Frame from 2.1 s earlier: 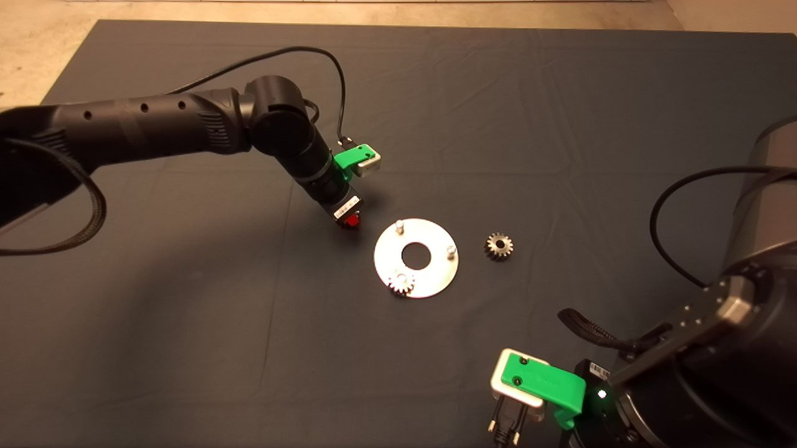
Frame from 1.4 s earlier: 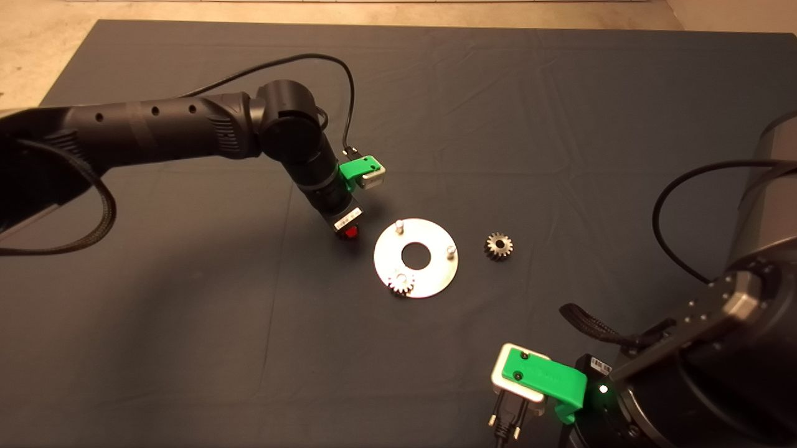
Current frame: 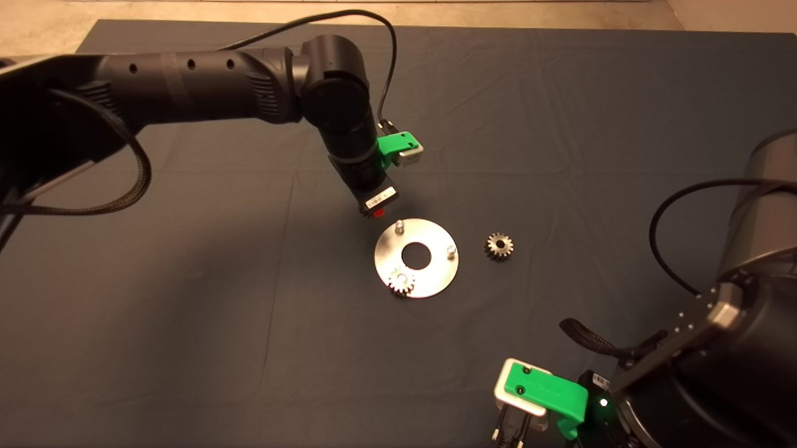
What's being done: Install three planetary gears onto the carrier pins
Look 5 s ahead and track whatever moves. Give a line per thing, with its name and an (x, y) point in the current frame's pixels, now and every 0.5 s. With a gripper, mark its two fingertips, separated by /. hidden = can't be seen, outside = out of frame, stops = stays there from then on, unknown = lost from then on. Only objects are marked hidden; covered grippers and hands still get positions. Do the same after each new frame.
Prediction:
small steel gear: (374, 208) (379, 209) (382, 205) (388, 204) (393, 205) (396, 206) (399, 207) (405, 212) stops
robot's left gripper: (369, 198)/(377, 208) (373, 200)/(381, 210) (380, 196)/(387, 206) (384, 195)/(391, 205) (391, 197)/(399, 207) (394, 197)/(402, 206) (396, 197)/(405, 207) (401, 201)/(410, 210) (405, 202)/(414, 212) (405, 211)/(414, 221) (399, 210)/(408, 219)
robot's right gripper: outside/(569, 435) outside/(589, 433) outside outside outside outside outside/(606, 446) outside/(605, 441) outside/(605, 437) stops

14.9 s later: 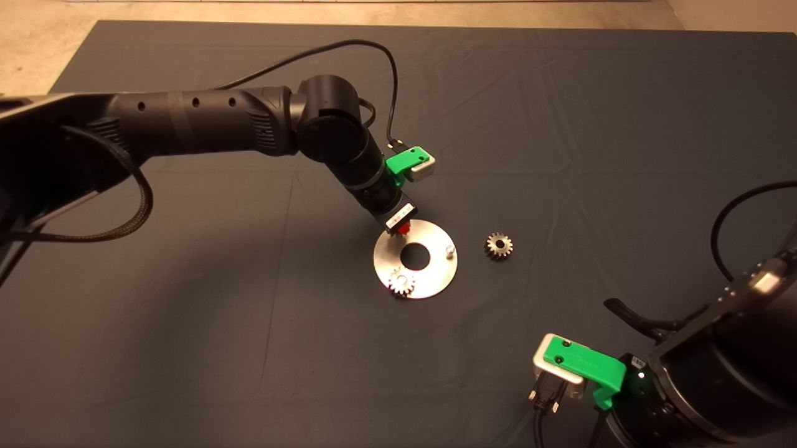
robot's left gripper: (393, 218)/(405, 229) (392, 217)/(406, 231) (371, 217)/(389, 234) (332, 233)/(349, 254) (327, 234)/(343, 257) (320, 232)/(336, 255) (317, 231)/(334, 254) (310, 229)/(327, 251) (305, 229)/(323, 251) stops
robot's right gripper: outside/(603, 420) outside/(603, 420) outside/(601, 420) outside/(605, 392) (591, 378)/(618, 329) (537, 296)/(566, 263) (503, 277)/(530, 244) (500, 269)/(526, 237) (500, 260)/(526, 228) (499, 269)/(524, 237) (499, 271)/(523, 240)

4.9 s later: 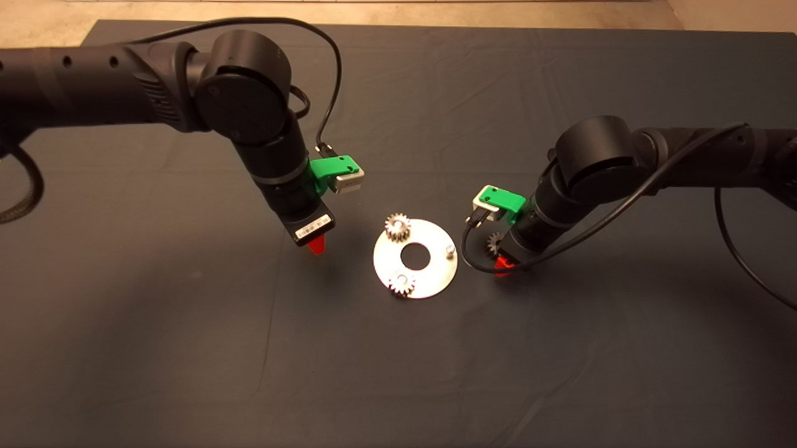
small steel gear: (499, 245) (499, 245) (499, 245) (499, 245) (498, 246) (498, 248) (497, 249) (497, 245) (497, 238) (502, 202) (489, 200)
robot's right gripper: (499, 271)/(523, 240) (499, 268)/(522, 239) (499, 268)/(519, 241) (499, 264)/(518, 240) (497, 261)/(515, 239) (496, 259)/(512, 240) (494, 255)/(508, 239) (493, 252)/(506, 238) (494, 248)/(506, 235) (500, 209)/(513, 196) (488, 210)/(501, 196)

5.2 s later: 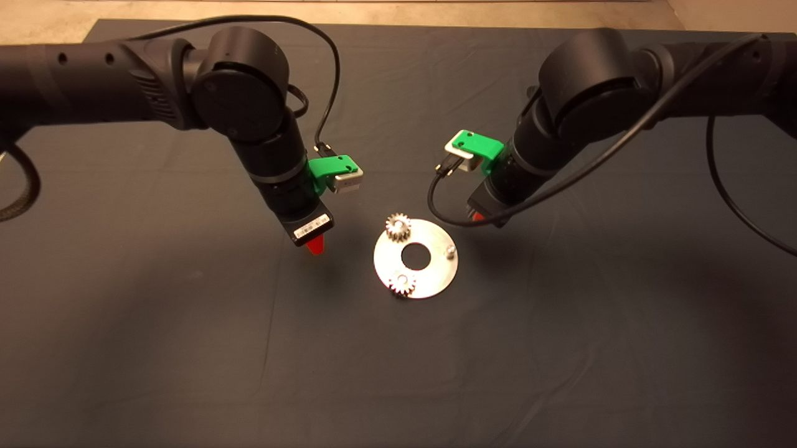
small steel gear: (479, 209) (474, 231) (473, 243) (470, 254) (464, 255) (457, 255) (452, 251) stops
robot's right gripper: (480, 222)/(492, 207) (475, 242)/(487, 225) (474, 254)/(485, 237) (471, 262)/(482, 246) (459, 266)/(471, 249) (459, 265)/(470, 249) (453, 256)/(464, 241) (449, 252)/(460, 237) (450, 262)/(461, 246) (451, 256)/(462, 240) (451, 252)/(462, 236)

